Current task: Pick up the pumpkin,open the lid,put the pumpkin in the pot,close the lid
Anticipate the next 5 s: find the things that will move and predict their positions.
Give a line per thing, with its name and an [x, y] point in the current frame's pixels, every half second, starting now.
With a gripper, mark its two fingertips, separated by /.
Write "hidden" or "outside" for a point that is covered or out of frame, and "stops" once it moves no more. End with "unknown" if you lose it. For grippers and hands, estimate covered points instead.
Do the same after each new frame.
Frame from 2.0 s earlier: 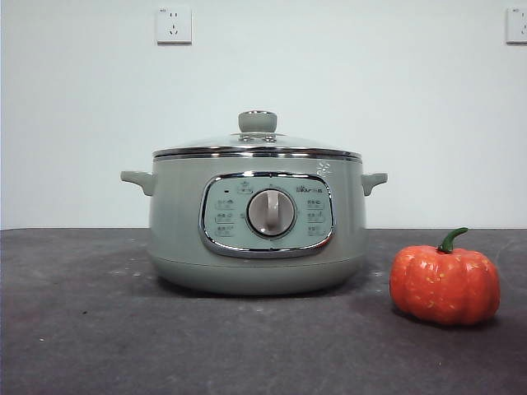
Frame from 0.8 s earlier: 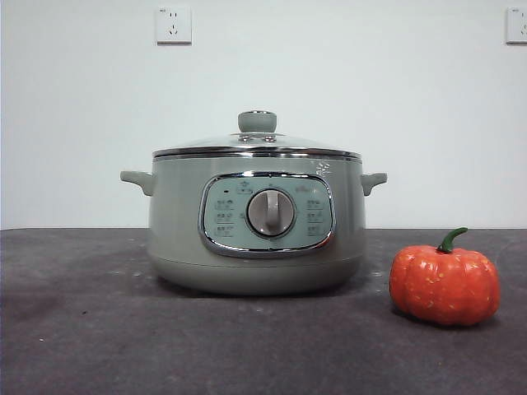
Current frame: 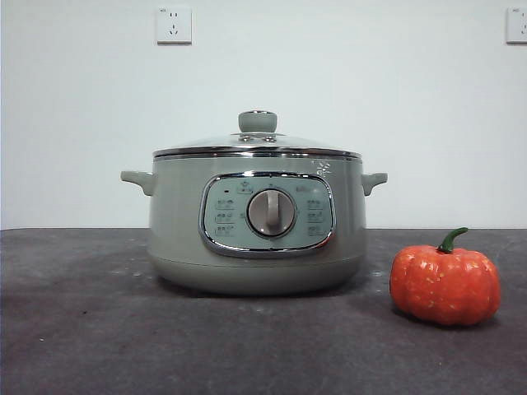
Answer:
orange pumpkin: [445, 281] [445, 281] [446, 282] [455, 261] [467, 113] [494, 13] [497, 8] [503, 12] [487, 18] [403, 42] hidden
glass pot lid with green knob: [257, 139] [257, 139] [257, 139] [257, 139] [257, 139] [257, 139] [257, 139] [256, 136] [236, 101] [150, 1] hidden
left gripper: outside outside outside outside outside [188, 59]/[235, 25] [233, 134]/[283, 128] [246, 129]/[276, 125] [240, 109]/[270, 104] outside outside
right gripper: outside [464, 64]/[525, 72] [408, 254]/[486, 258] [411, 261]/[488, 254] [420, 126]/[503, 125] outside outside outside outside [349, 52]/[416, 77] [243, 208]/[299, 212]

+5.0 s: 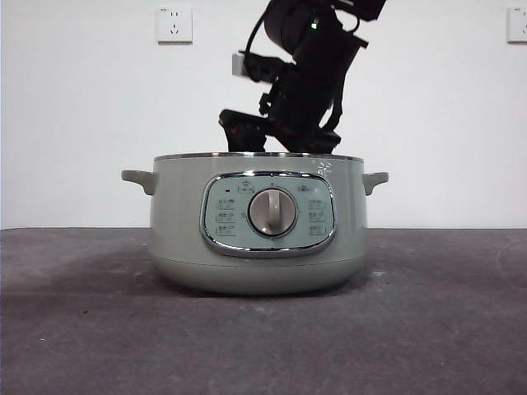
glass pot lid with green knob: hidden hidden [156, 7] [218, 82] [244, 127] [257, 136] [262, 137] [261, 137] stops
left gripper: outside outside outside [208, 65]/[239, 58] [233, 116]/[262, 111] [246, 130]/[275, 125] [250, 132]/[279, 127] [248, 132]/[278, 127] [247, 132]/[277, 128] [245, 133]/[275, 129] [240, 131]/[276, 126]
right gripper: [239, 214]/[295, 217] [229, 224]/[303, 229] outside outside outside outside outside outside outside outside outside

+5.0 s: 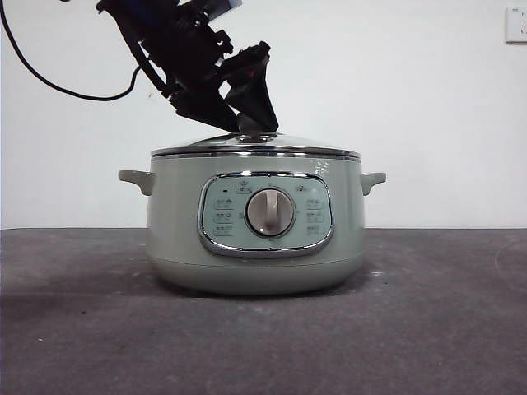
left gripper: [241, 133]/[276, 129] [221, 78]/[273, 62] outside outside outside outside outside outside outside outside outside

